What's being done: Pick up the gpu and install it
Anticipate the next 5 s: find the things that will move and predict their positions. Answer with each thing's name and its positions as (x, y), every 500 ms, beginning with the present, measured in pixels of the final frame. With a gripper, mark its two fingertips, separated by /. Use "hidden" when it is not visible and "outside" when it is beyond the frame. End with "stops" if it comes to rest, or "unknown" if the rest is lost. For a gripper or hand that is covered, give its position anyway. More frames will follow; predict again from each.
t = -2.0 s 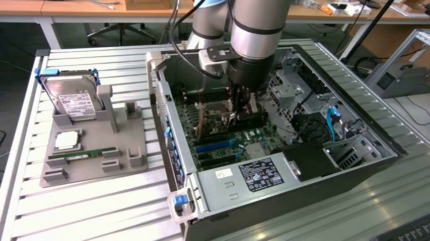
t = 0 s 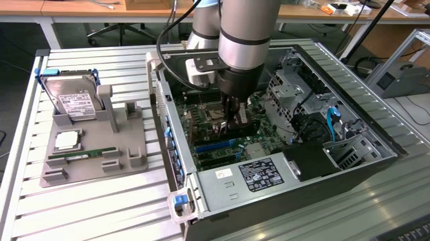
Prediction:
black graphics card: (224, 133) (223, 134) (221, 136) (220, 137) (218, 139) stops
gripper: (242, 121)/(244, 126) (237, 123)/(239, 129) (236, 126)/(238, 132) (235, 128)/(237, 133) (235, 128)/(236, 134) (234, 129)/(236, 135) (234, 130)/(235, 135) (233, 130)/(234, 135) stops

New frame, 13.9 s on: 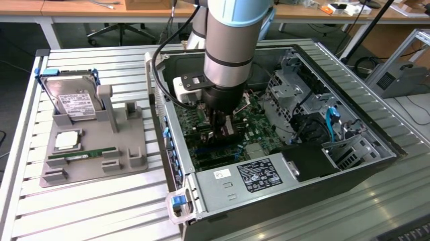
gripper: (229, 130)/(231, 136) (229, 130)/(231, 136) (229, 131)/(231, 136) (229, 131)/(231, 136) (228, 130)/(232, 137) (229, 123)/(233, 132) (229, 118)/(232, 125) (237, 119)/(237, 120) (245, 119)/(245, 119) stops

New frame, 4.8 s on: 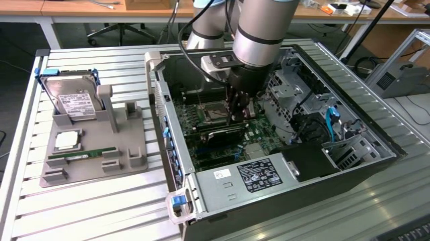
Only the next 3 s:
gripper: (246, 119)/(246, 119) (244, 119)/(244, 119) (229, 122)/(229, 122) (227, 127)/(227, 127) (226, 128)/(226, 128) (226, 127)/(226, 127) (233, 123)/(233, 123)

